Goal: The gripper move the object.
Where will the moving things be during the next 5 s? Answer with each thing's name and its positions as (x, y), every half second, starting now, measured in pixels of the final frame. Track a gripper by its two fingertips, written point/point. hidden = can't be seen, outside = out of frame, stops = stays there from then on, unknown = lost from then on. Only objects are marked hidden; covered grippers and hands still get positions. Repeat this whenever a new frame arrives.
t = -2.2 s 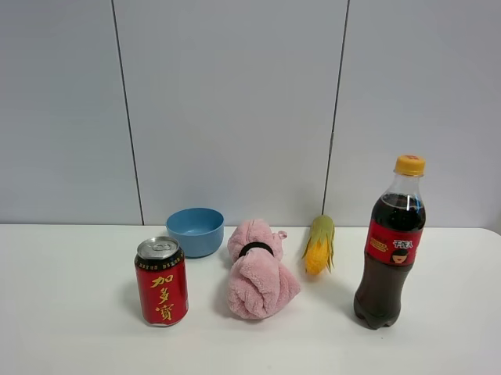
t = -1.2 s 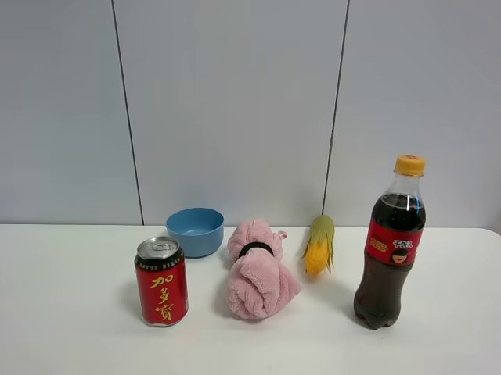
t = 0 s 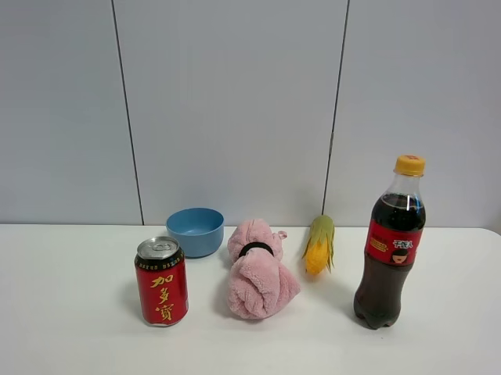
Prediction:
black robot gripper: outside outside outside outside outside outside (198, 177)/(251, 177) (219, 206)/(271, 209) (239, 238)/(290, 244) (237, 256)/(290, 265) (240, 262)/(284, 270)

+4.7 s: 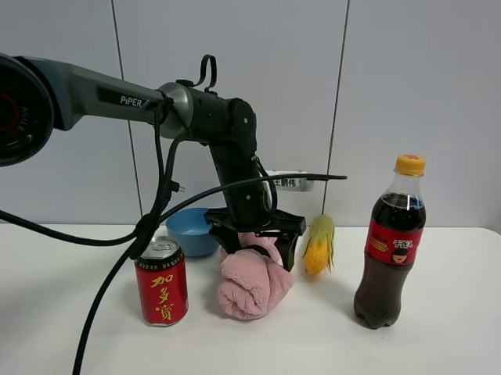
rolled pink towel with black band: (255, 276) (253, 276) (251, 276) (256, 222) (247, 133) (188, 97) (111, 219) (145, 308) (164, 332) (170, 333) (176, 345)
black robot gripper: (236, 262)/(288, 271) (242, 263)/(282, 270) (249, 264)/(276, 268) (256, 209)/(279, 212) (250, 122)/(274, 126) (197, 104)/(222, 112) (115, 235)/(139, 248) (140, 324)/(154, 340) (157, 348)/(169, 364) (162, 348)/(175, 365) (161, 342)/(183, 373)

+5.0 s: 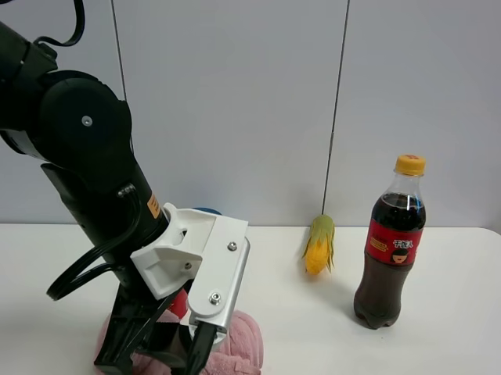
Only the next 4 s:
black robot gripper: (161, 341)/(184, 373) (167, 278)/(190, 299) (74, 55)/(122, 76) outside outside outside outside outside outside

